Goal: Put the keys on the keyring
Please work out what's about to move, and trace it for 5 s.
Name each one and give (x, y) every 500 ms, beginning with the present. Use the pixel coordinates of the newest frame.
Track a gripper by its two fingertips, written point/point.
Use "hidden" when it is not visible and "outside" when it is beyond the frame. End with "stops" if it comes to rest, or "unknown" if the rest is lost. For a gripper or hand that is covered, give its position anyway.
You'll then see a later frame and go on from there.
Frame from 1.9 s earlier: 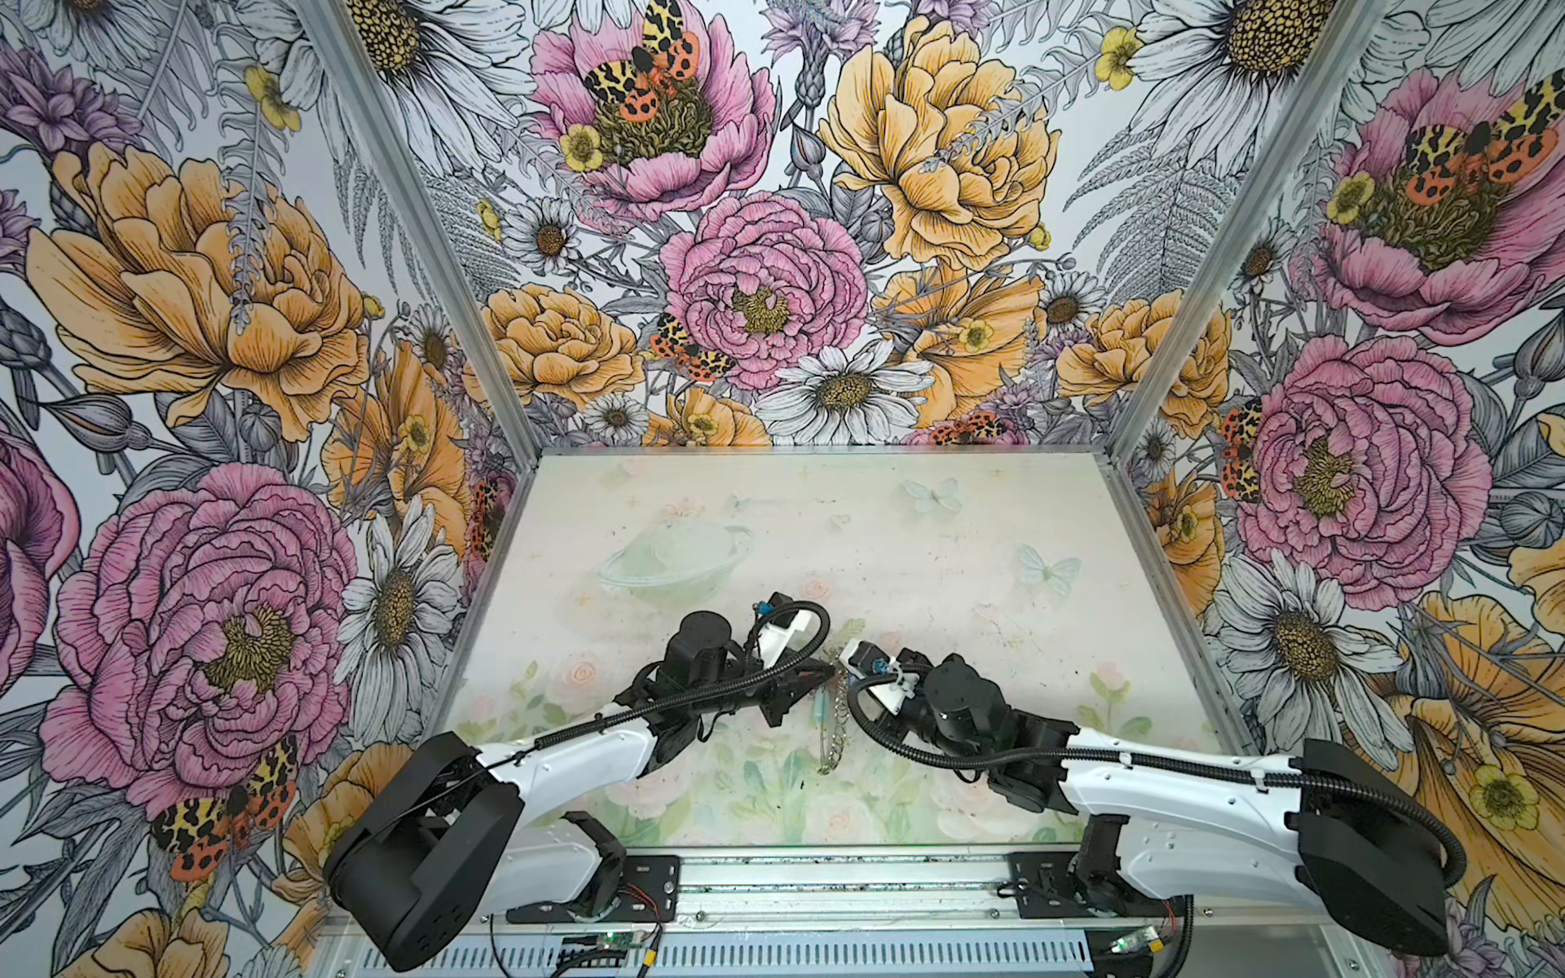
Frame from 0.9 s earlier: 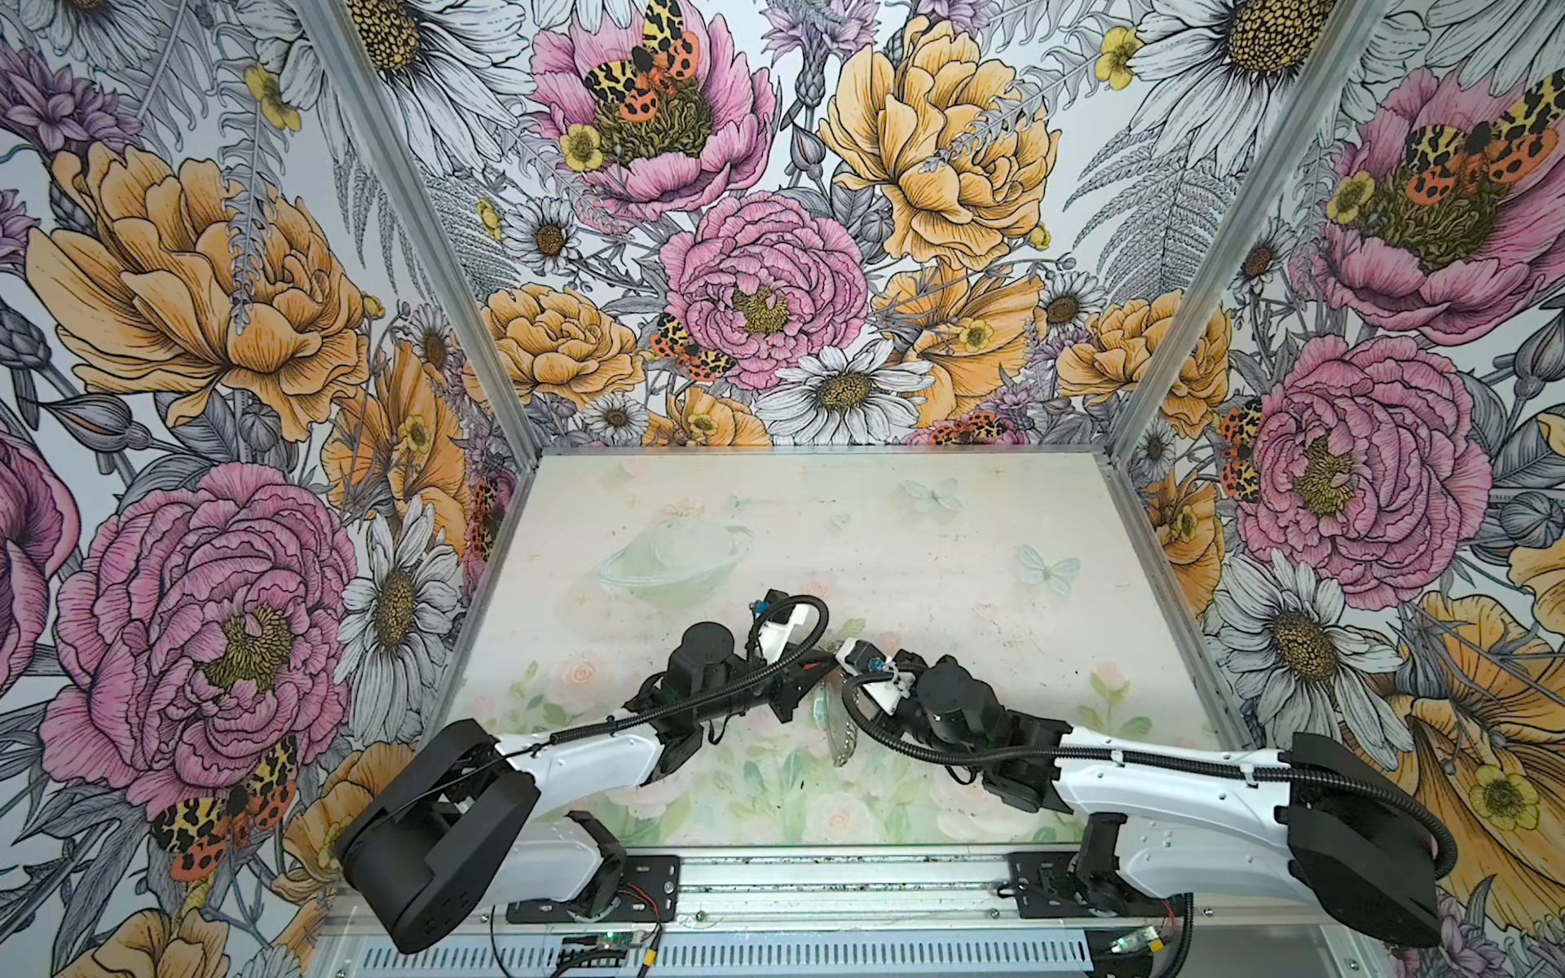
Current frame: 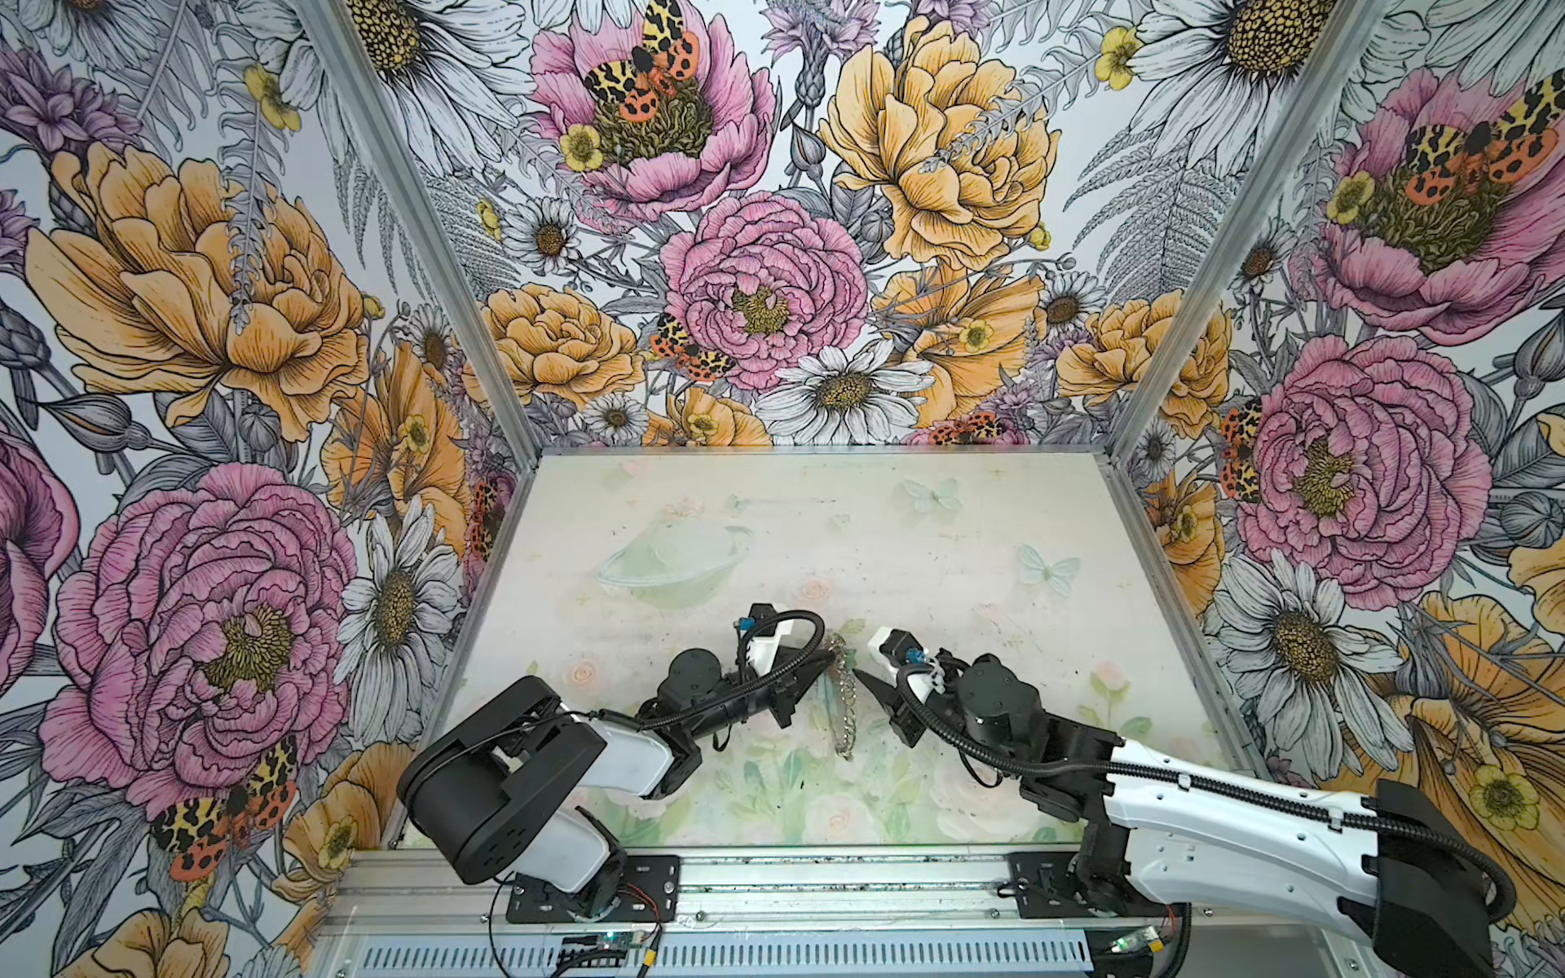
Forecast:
large metal keyring with small rings: (841, 707) (862, 721) (861, 733) (847, 741) (849, 748) (850, 753) (845, 755) (844, 756) (845, 759) (834, 759) (829, 750)
blue-headed key: hidden (824, 714) (824, 719) hidden hidden hidden hidden hidden hidden (856, 726) (860, 722)
robot's left gripper: (834, 656)/(834, 657) (849, 672)/(849, 672) (851, 684)/(851, 684) (843, 687)/(843, 688) (841, 700)/(842, 700) (841, 700)/(841, 701) (841, 701)/(841, 701) (840, 703)/(840, 704) (841, 707)/(841, 707) (842, 709)/(842, 710) (828, 668)/(833, 686)
robot's right gripper: (857, 669)/(872, 650) (877, 662)/(886, 649) (872, 675)/(877, 665) (852, 697)/(860, 682) (863, 686)/(868, 676) (857, 707)/(862, 698) stops

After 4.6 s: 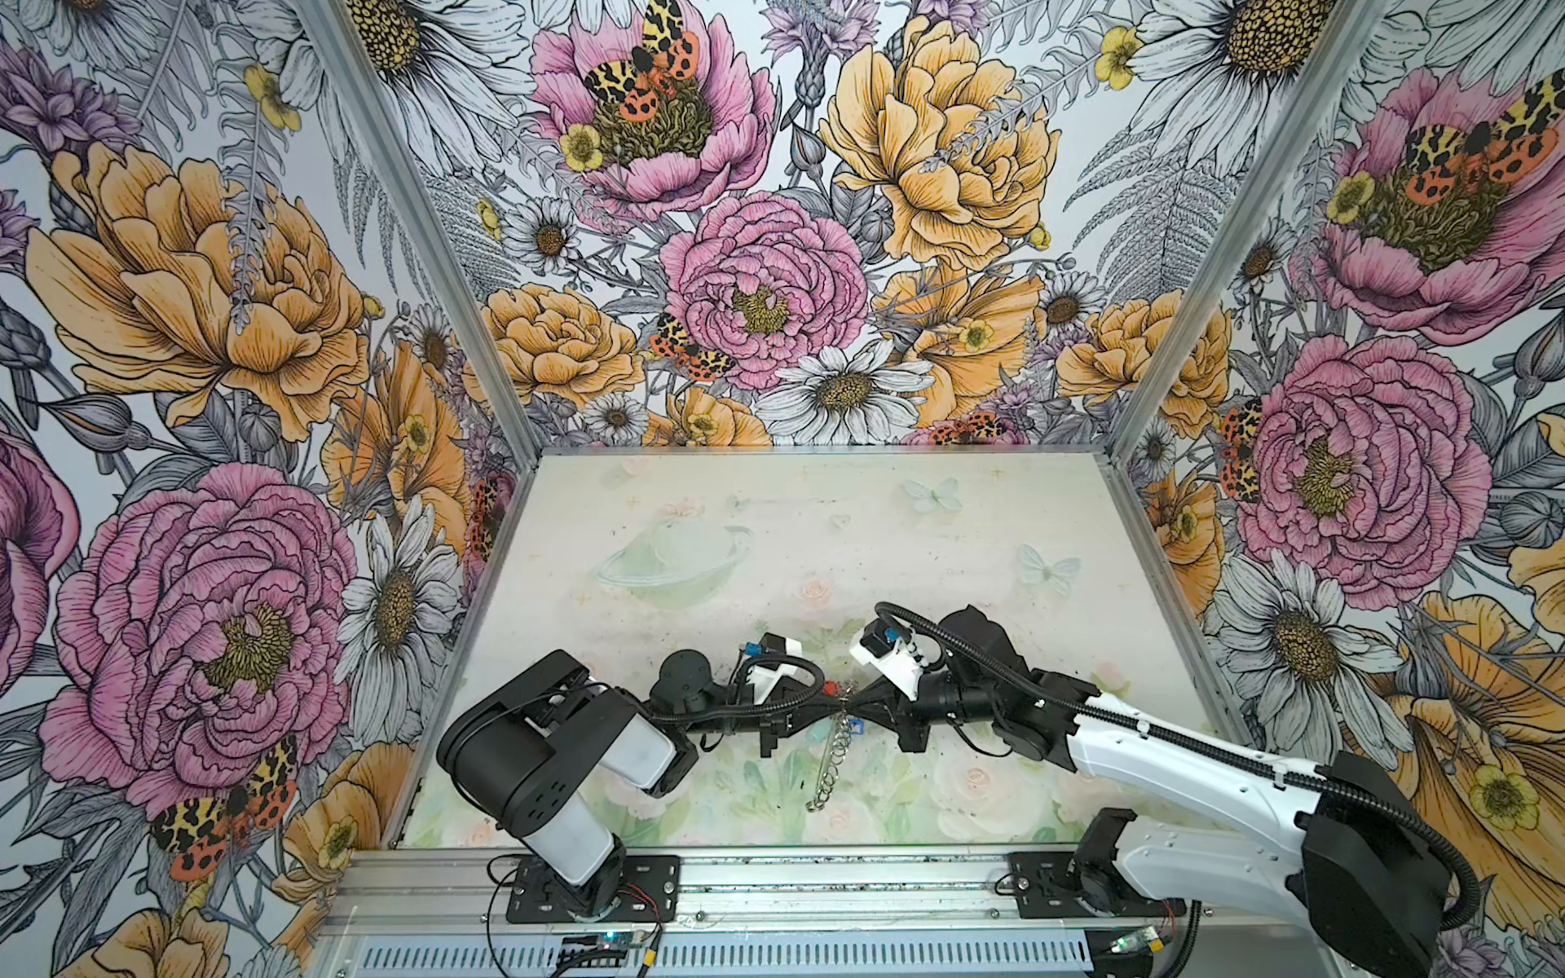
robot's left gripper: (841, 706)/(841, 707) (829, 669)/(833, 687) (840, 689)/(842, 706) (847, 700)/(847, 707) (846, 697)/(846, 698) (844, 695)/(844, 696) (847, 699)/(847, 699) (848, 701)/(848, 701) (846, 700)/(846, 700) (843, 699)/(843, 700) (829, 670)/(833, 688)
robot's right gripper: (847, 707)/(847, 706) (853, 700)/(853, 699) (855, 705)/(855, 705) (852, 707)/(852, 706) (851, 697)/(854, 689) (861, 692)/(867, 680) (854, 699)/(857, 691) (852, 701)/(853, 697) (850, 705)/(851, 701) (851, 702)/(851, 702) (857, 678)/(857, 678)

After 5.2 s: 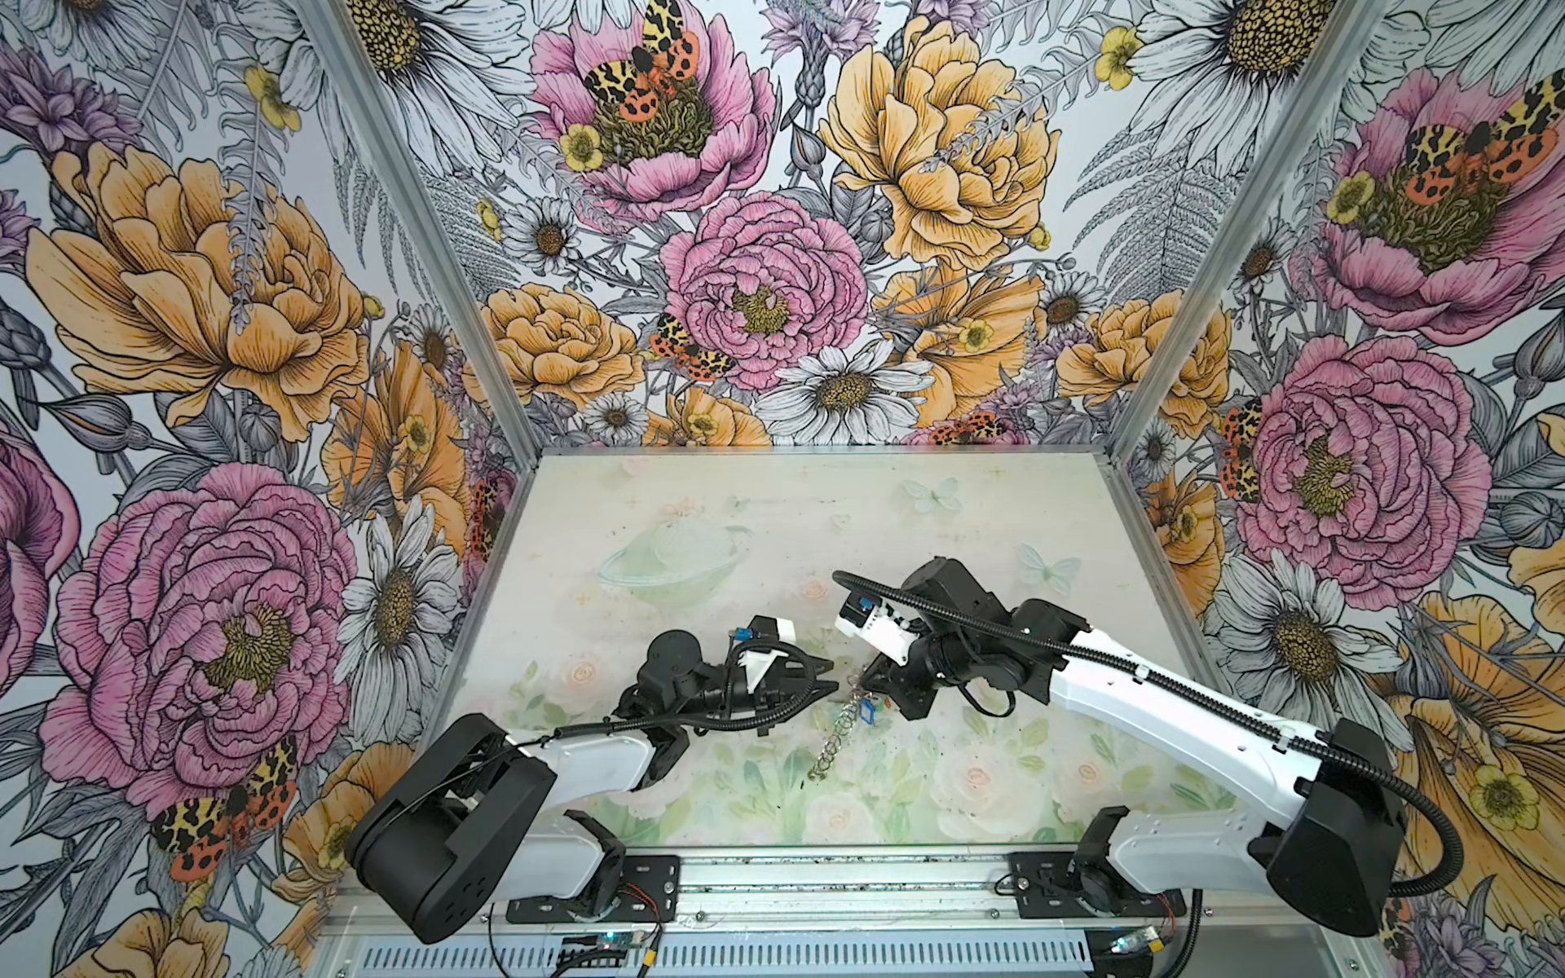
blue-headed key: (868, 709) (856, 721) (856, 719) hidden hidden hidden hidden hidden (837, 725) stops

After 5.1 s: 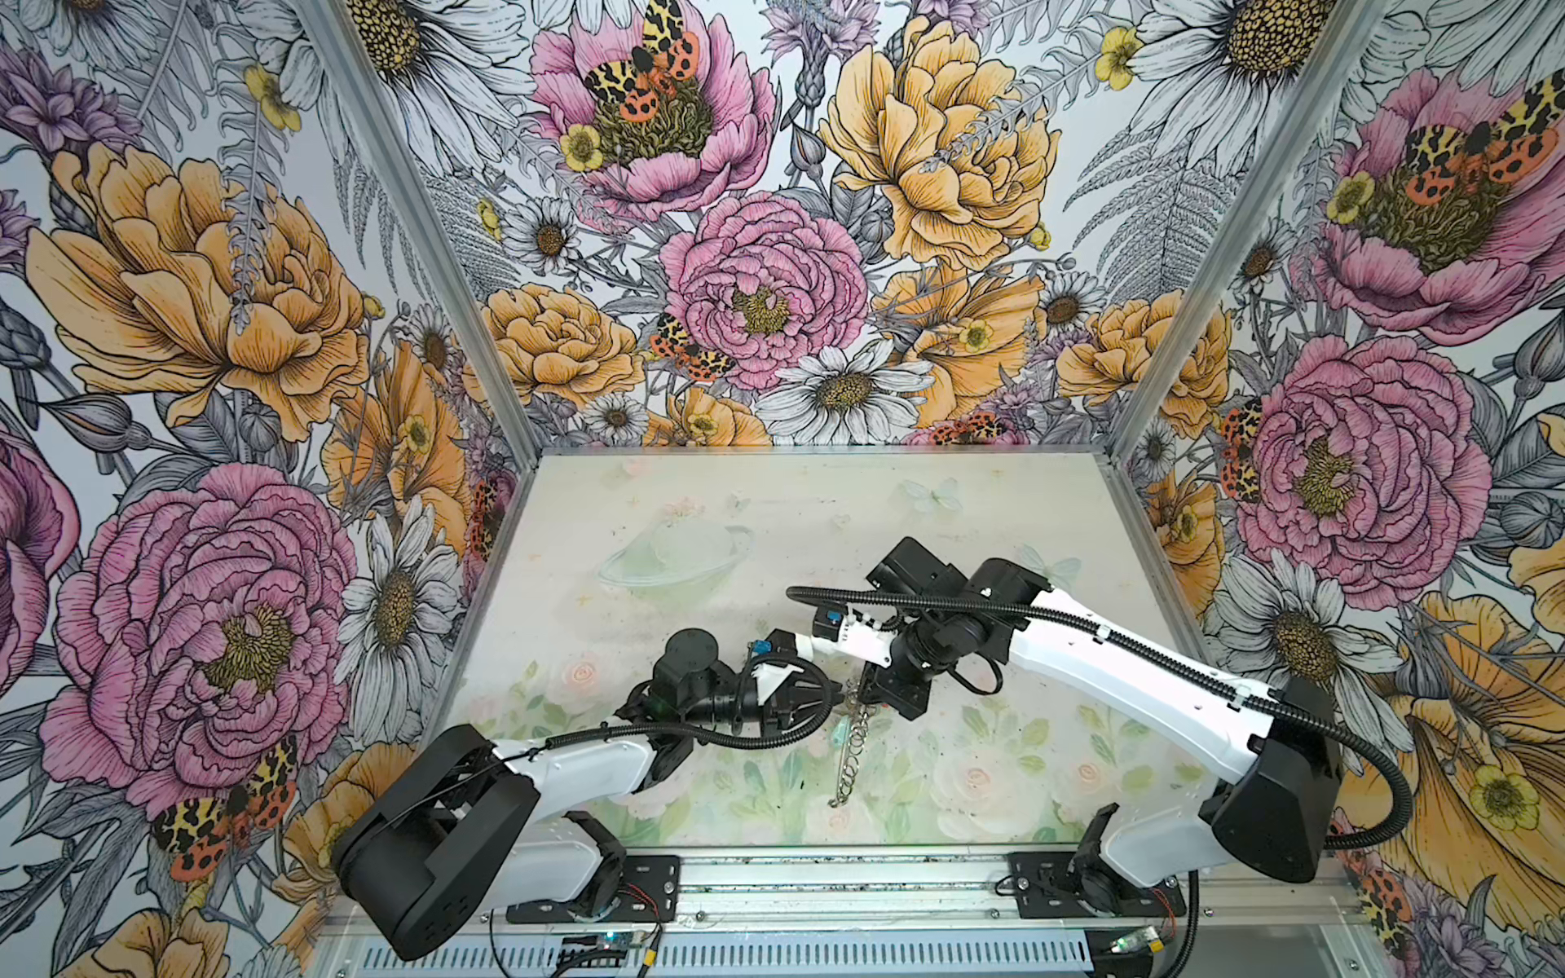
large metal keyring with small rings: (851, 751) (841, 745) (844, 743) (851, 738) (861, 733) (848, 733) (822, 733) (842, 738) (866, 745) (866, 754) (857, 756)
red-headed key: (868, 709) (864, 706) (866, 702) hidden hidden hidden (866, 689) (844, 703) (827, 716) stops
robot's right gripper: (862, 700)/(862, 699) (855, 691)/(855, 691) (859, 684)/(861, 677) (868, 689)/(871, 683) (861, 679)/(862, 677) (850, 704)/(851, 703) (865, 684)/(868, 678) (859, 684)/(870, 663) (848, 683)/(866, 651) (845, 684)/(860, 654) (853, 695)/(860, 677)

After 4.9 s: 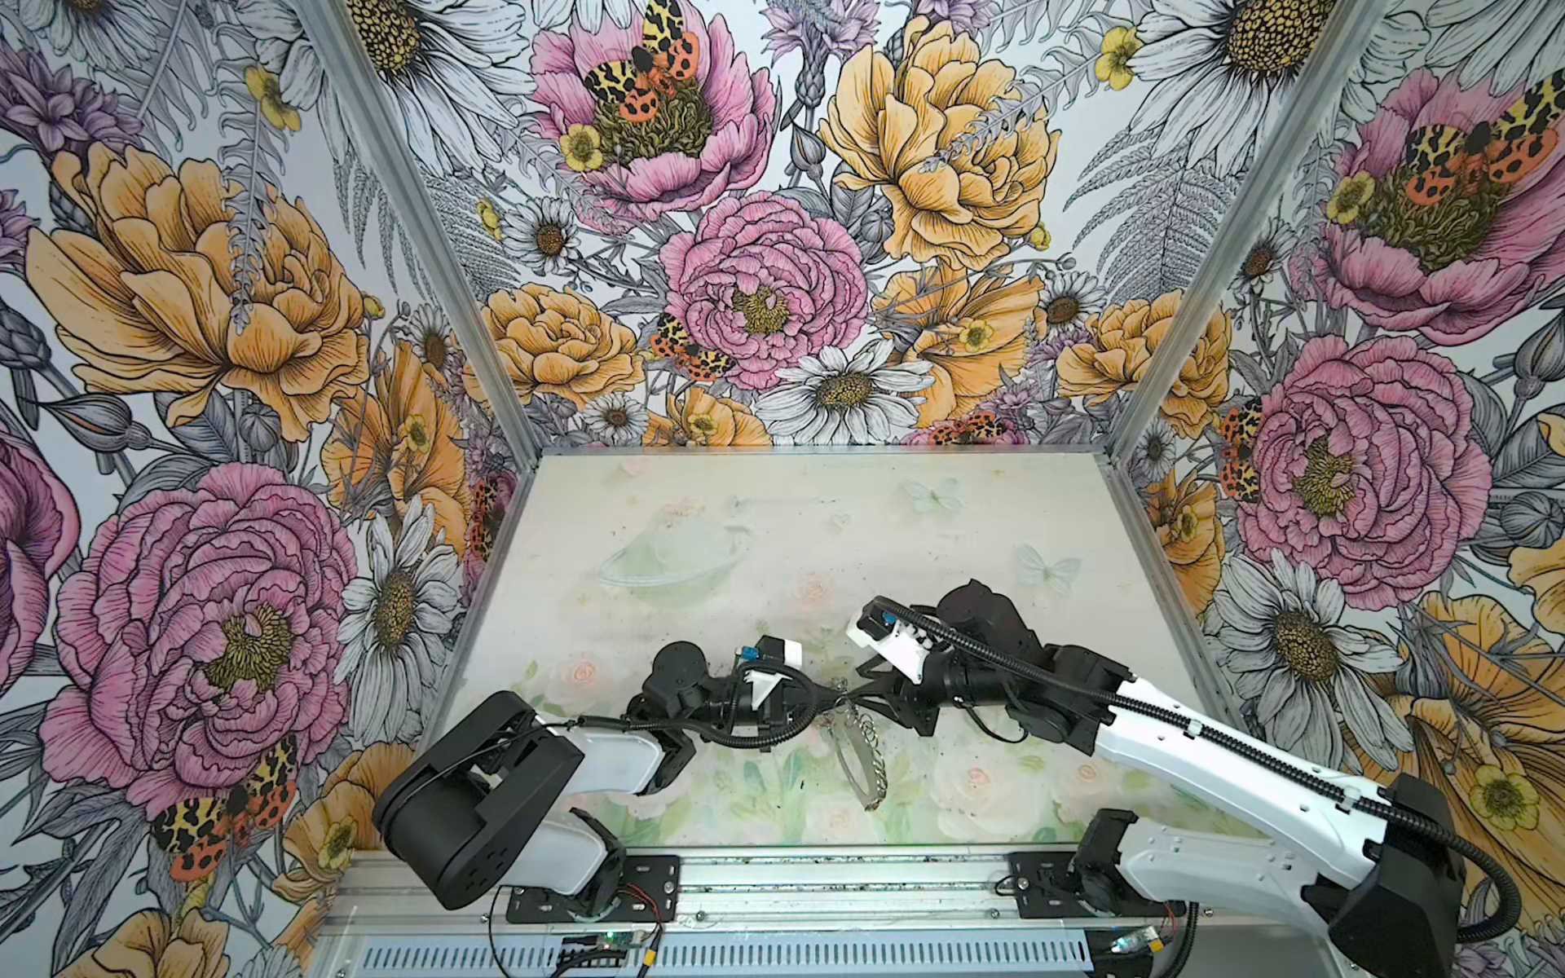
robot's right gripper: (851, 695)/(859, 673) (858, 691)/(862, 680) (857, 705)/(859, 696) (853, 709)/(854, 705) (855, 700)/(855, 700) (865, 698)/(866, 698) (858, 700)/(859, 700) (858, 698)/(858, 697) (856, 699)/(857, 699) (862, 696)/(866, 680) (868, 687)/(872, 678)

